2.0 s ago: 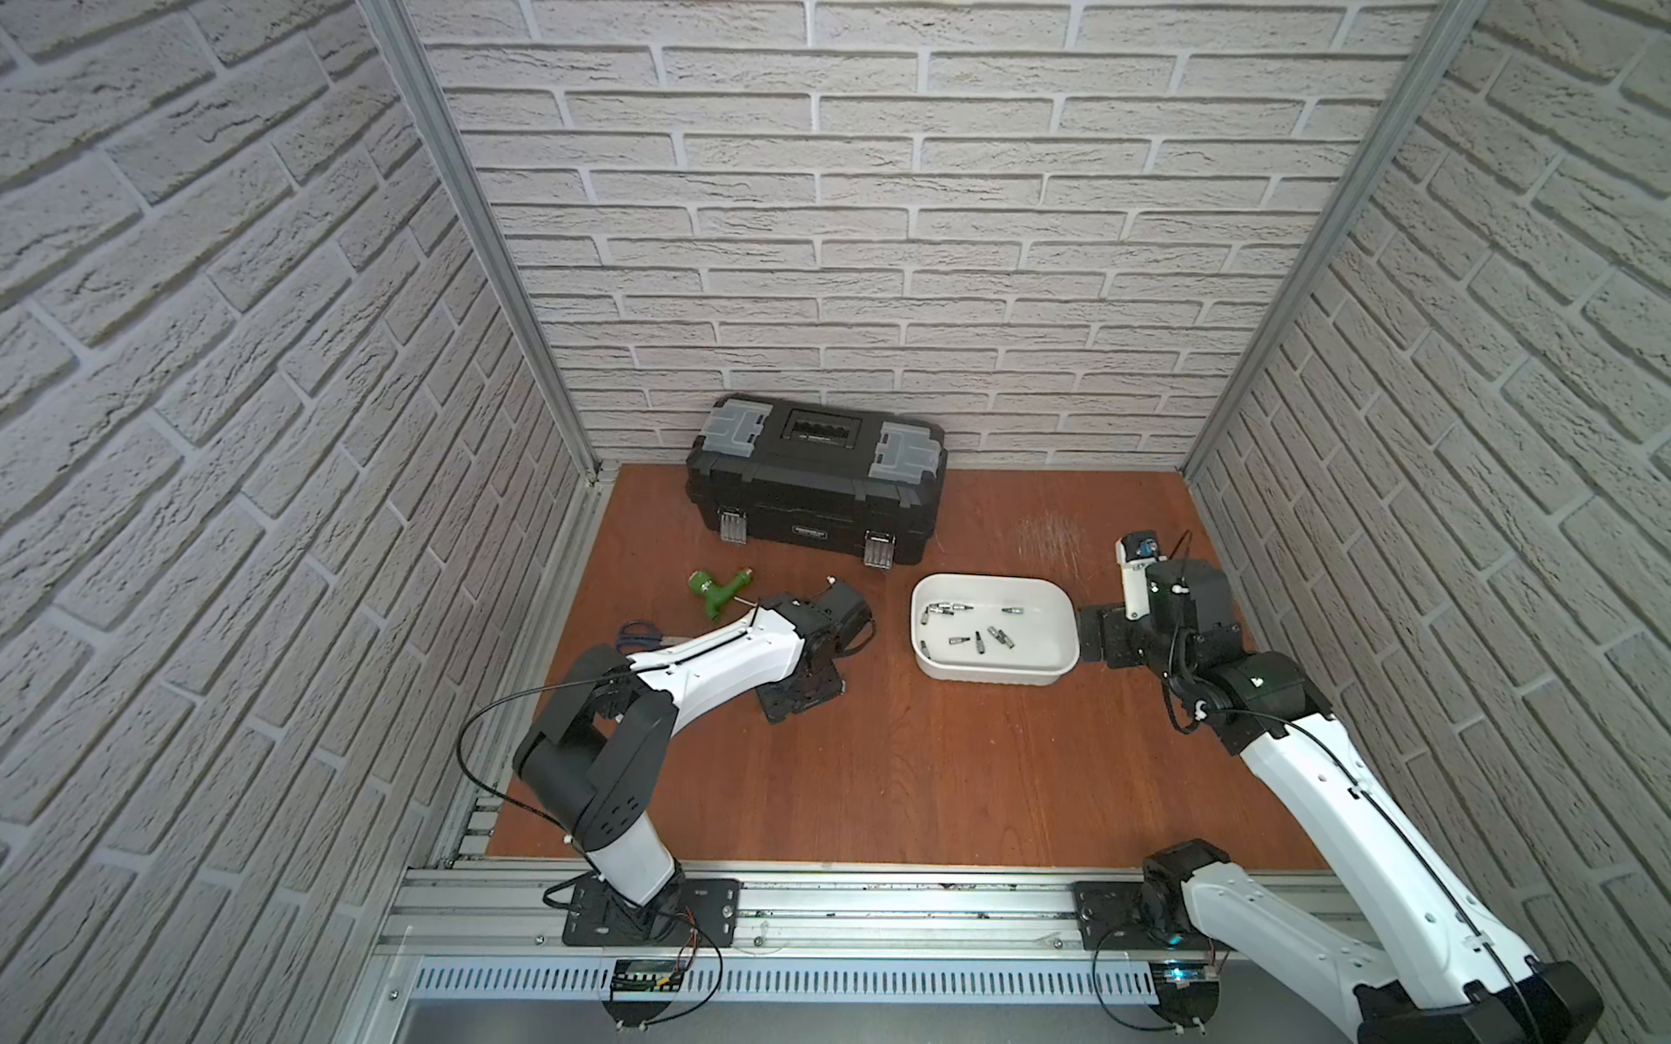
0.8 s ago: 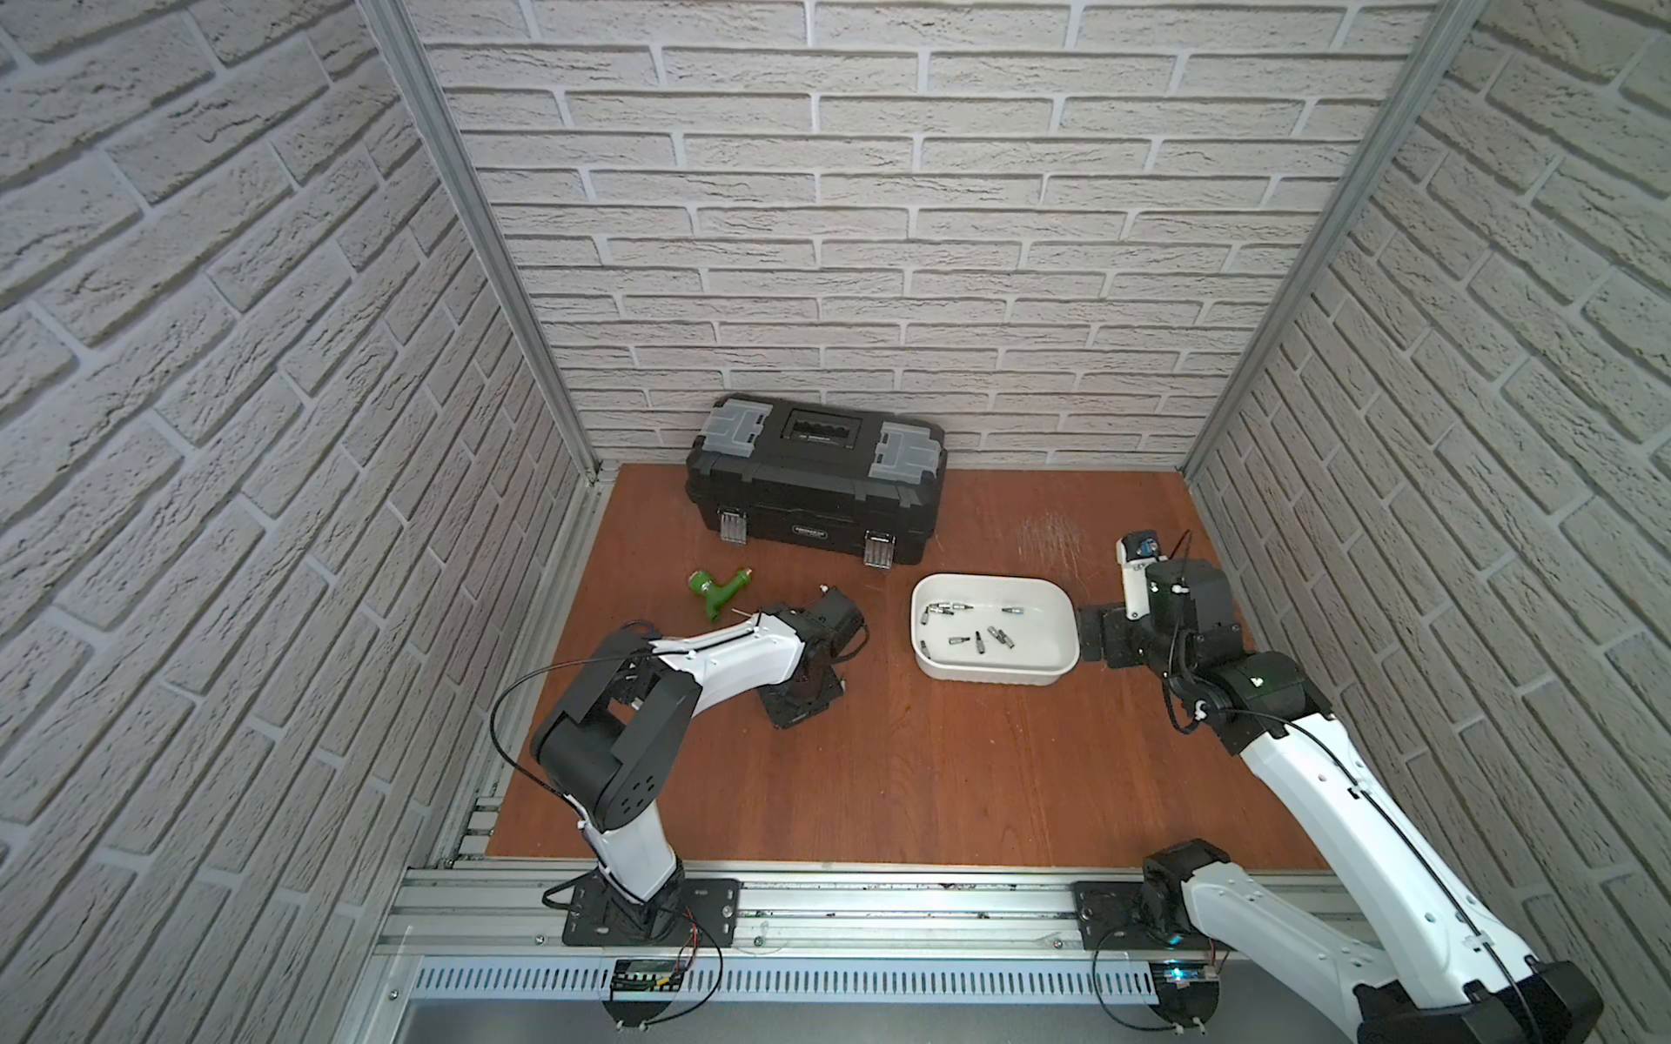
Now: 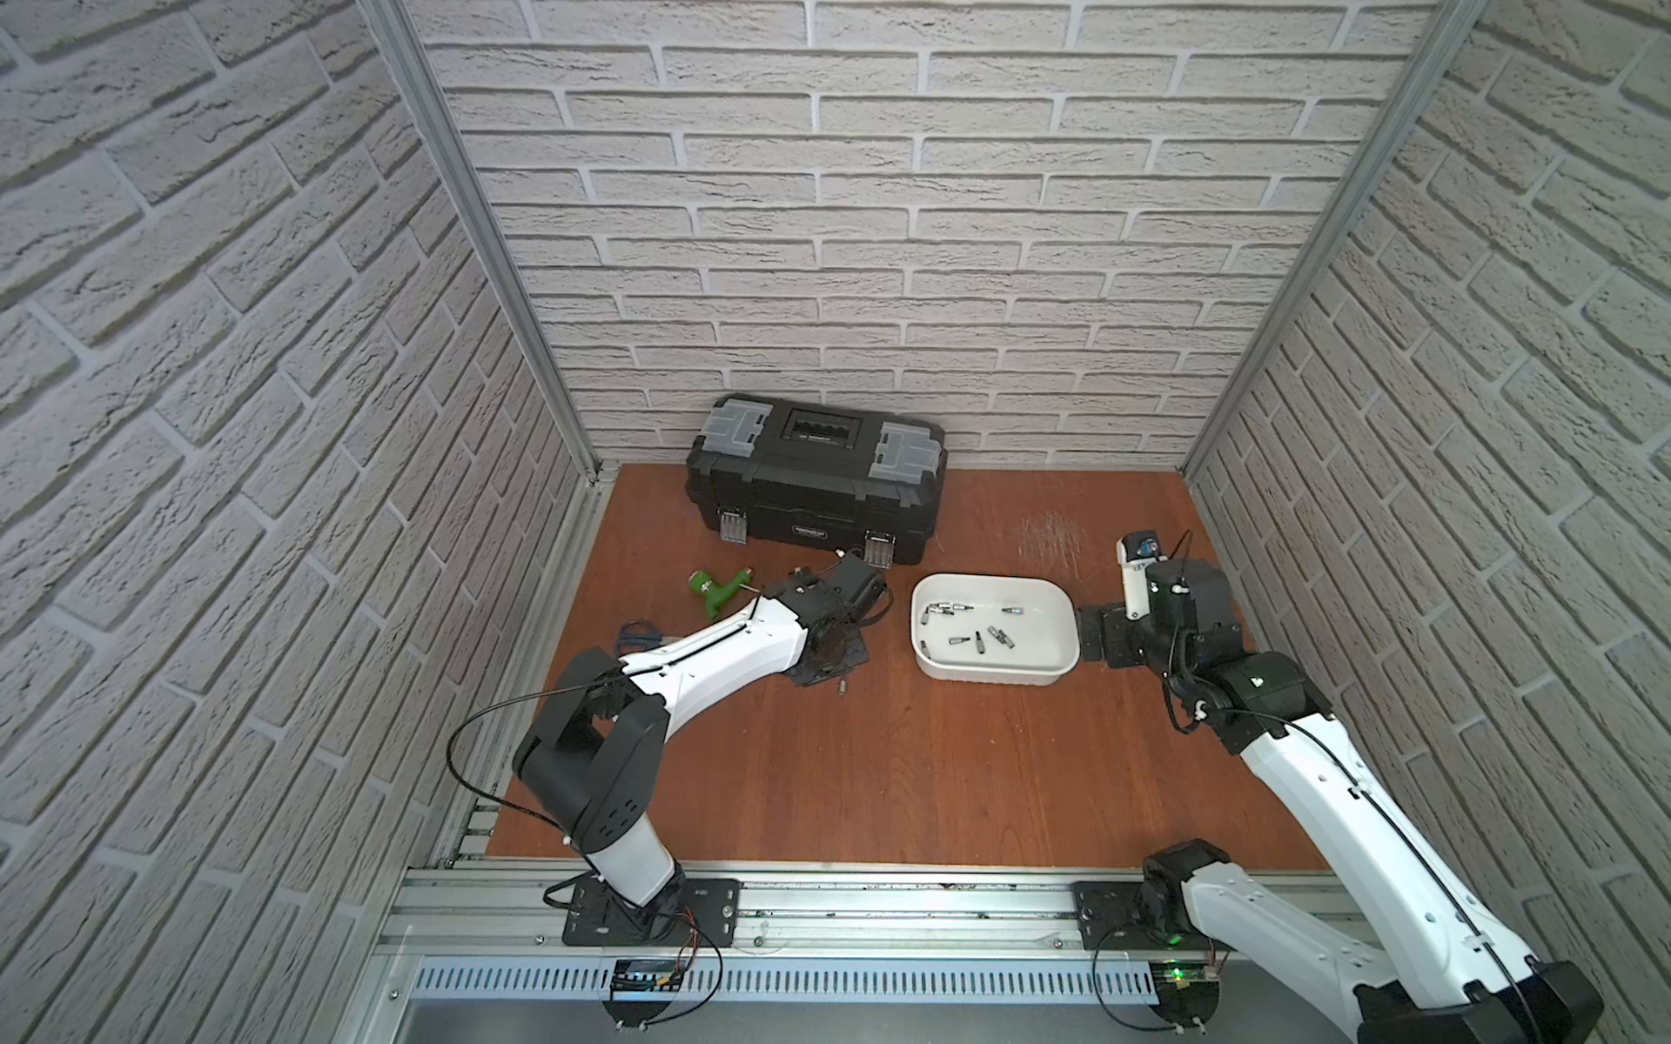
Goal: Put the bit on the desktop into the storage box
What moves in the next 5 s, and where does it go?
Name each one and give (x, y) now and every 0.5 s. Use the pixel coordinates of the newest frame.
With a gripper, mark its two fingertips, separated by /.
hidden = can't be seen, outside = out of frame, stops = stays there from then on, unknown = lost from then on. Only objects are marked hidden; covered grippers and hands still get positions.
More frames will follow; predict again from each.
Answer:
robot's left gripper: (828, 664)/(835, 662) (902, 615)/(909, 614) (949, 608)/(956, 607) (978, 616)/(985, 616) (980, 628)/(987, 627) (963, 629)/(993, 629) (942, 598)/(979, 600) (830, 604)/(884, 605) (726, 611)/(794, 606) (689, 639)/(757, 624) (675, 652)/(744, 634)
robot's right gripper: (1082, 613)/(1157, 603) (1084, 613)/(1159, 603) (1085, 612)/(1161, 603) (1086, 611)/(1161, 602) (1085, 614)/(1161, 604) (1086, 614)/(1161, 604) (1081, 615)/(1155, 605) (1055, 608)/(1124, 597) (984, 601)/(1044, 586) (856, 655)/(908, 622) (807, 675)/(852, 643)

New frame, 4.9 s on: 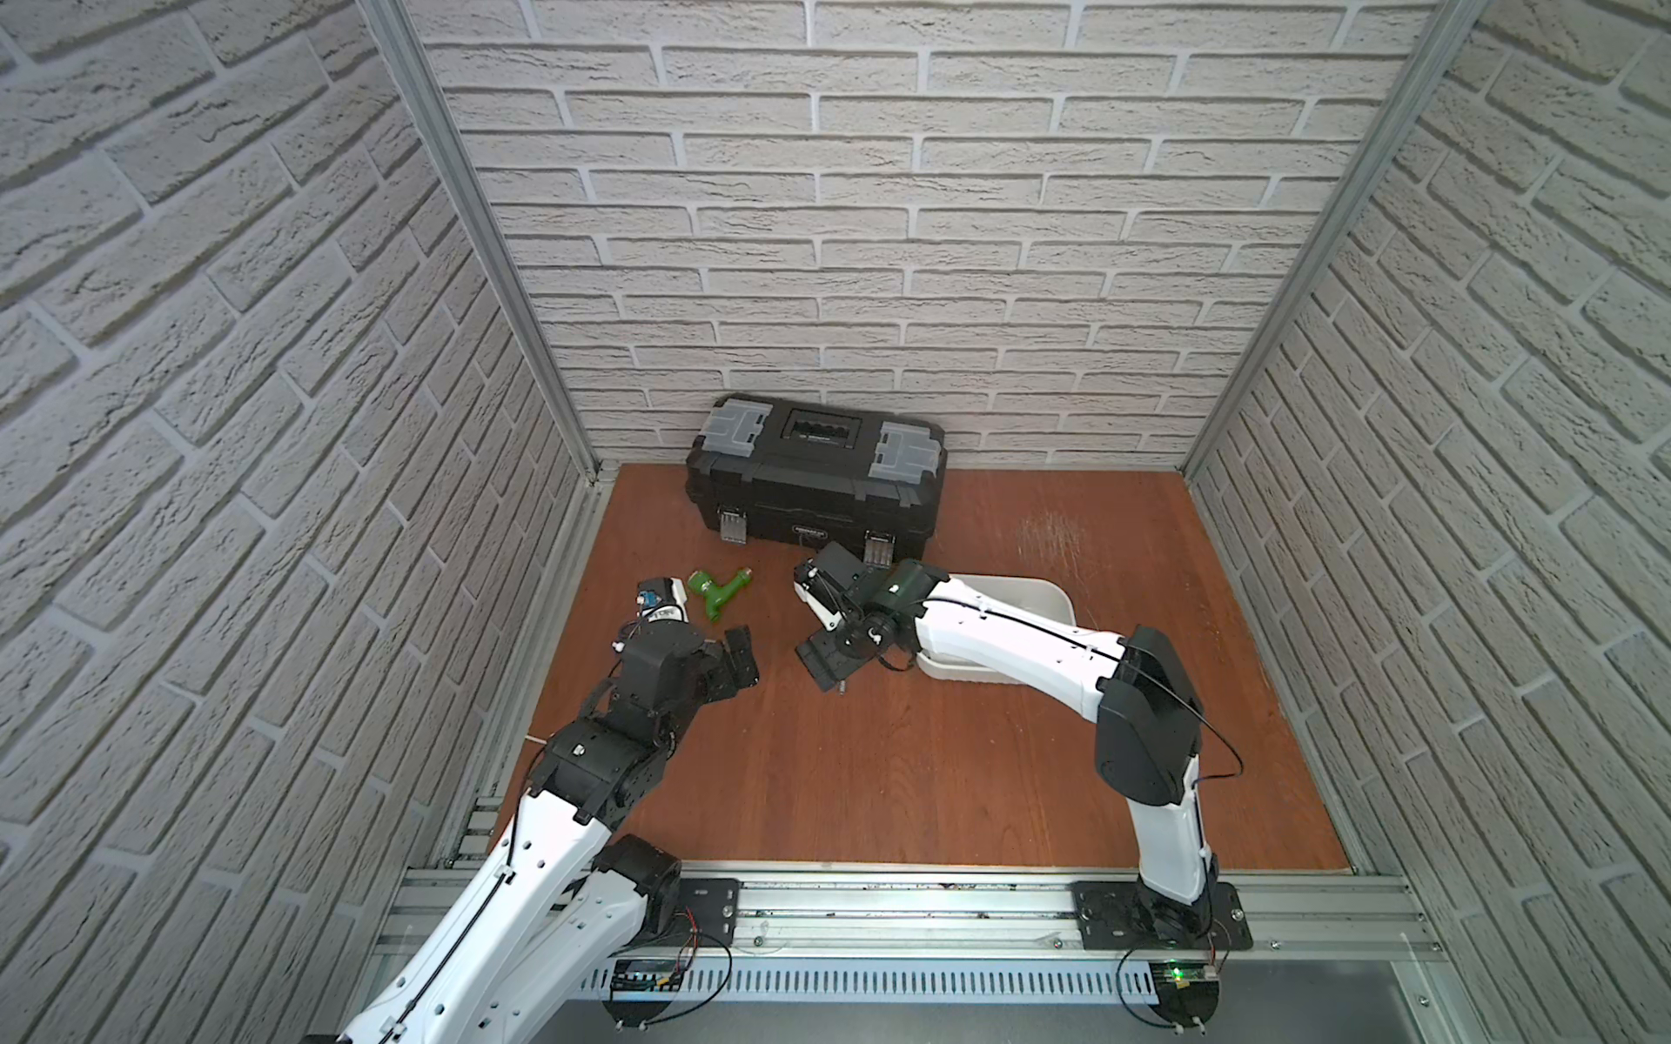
small metal bit: (843, 684) hidden hidden hidden hidden hidden hidden hidden hidden hidden (1010, 642)
robot's right gripper: (811, 669)/(859, 634) (821, 687)/(855, 663) (829, 696)/(856, 678) (835, 697)/(851, 687) (842, 689)/(848, 685) (858, 671)/(864, 667) (933, 607)/(940, 604) (999, 617)/(1006, 615) (1006, 630)/(1012, 628) (1001, 634)/(1008, 633) (996, 623)/(1025, 617)

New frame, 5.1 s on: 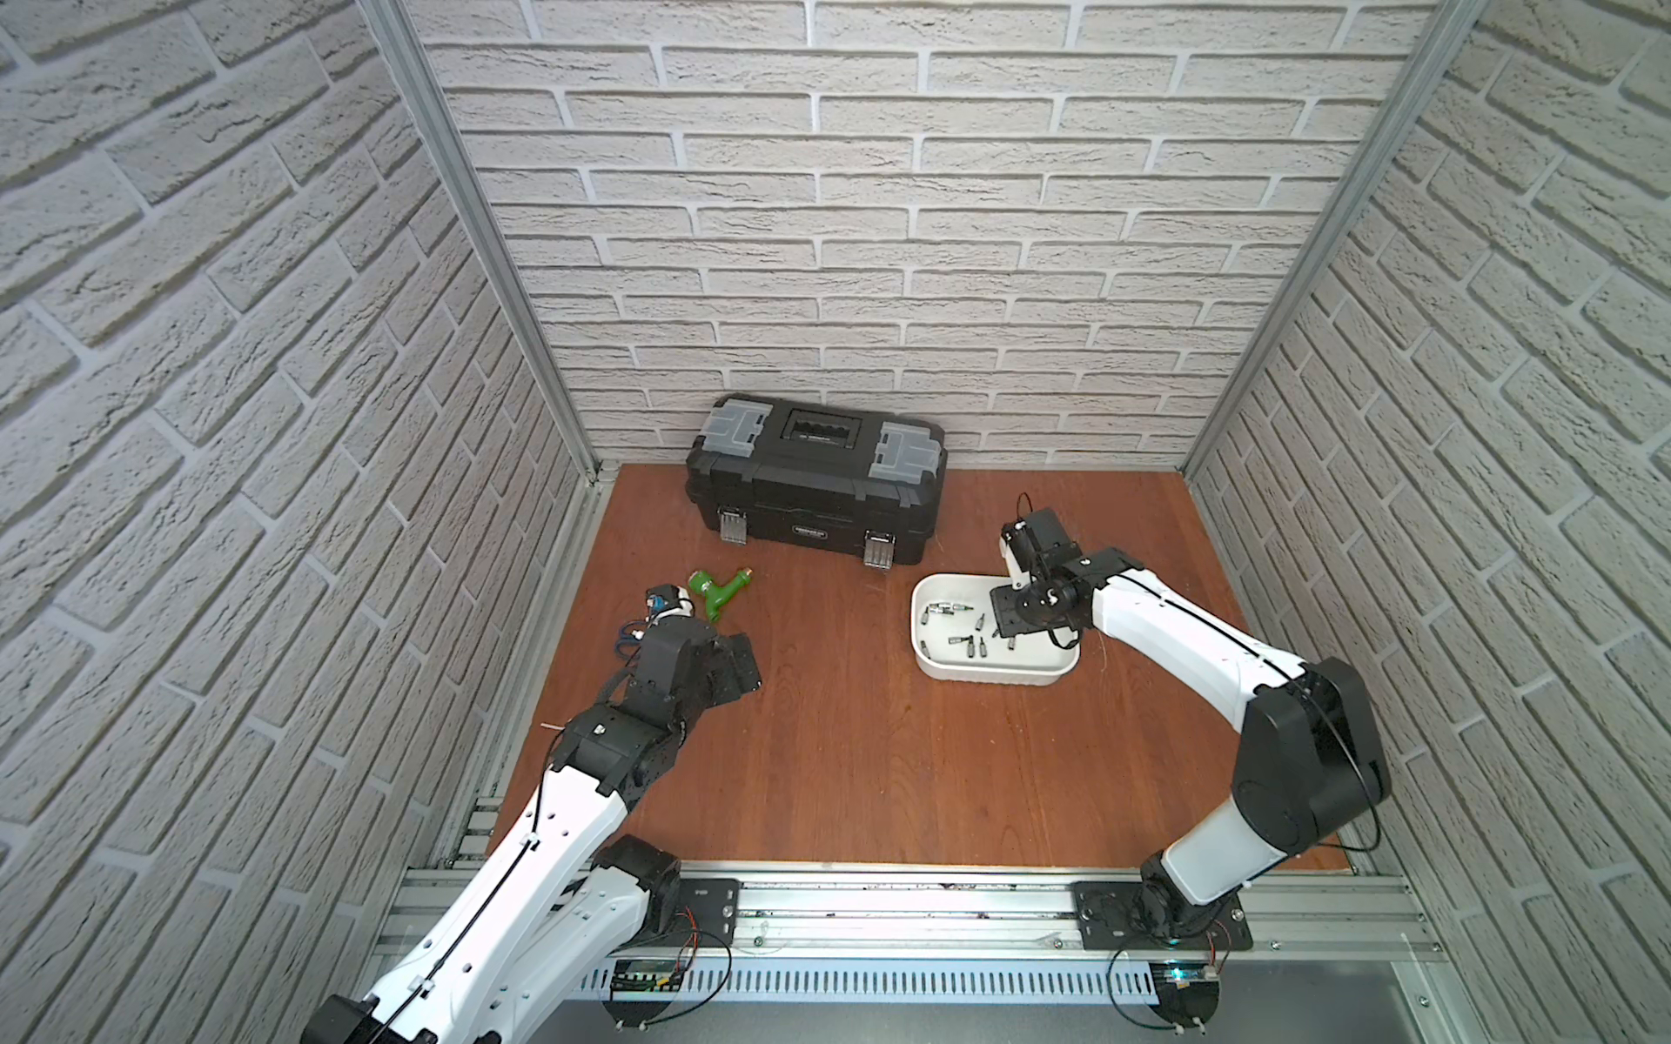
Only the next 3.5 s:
robot's left gripper: (680, 665)/(747, 644) (662, 656)/(730, 633) (630, 638)/(702, 613) (627, 642)/(701, 621) (624, 641)/(699, 622) (612, 645)/(685, 631) (629, 631)/(694, 630) (632, 616)/(695, 616)
robot's right gripper: (998, 618)/(1033, 611) (1049, 591)/(1111, 587) (1123, 613)/(1198, 630) (1099, 631)/(1166, 642) (1071, 611)/(1134, 614) stops

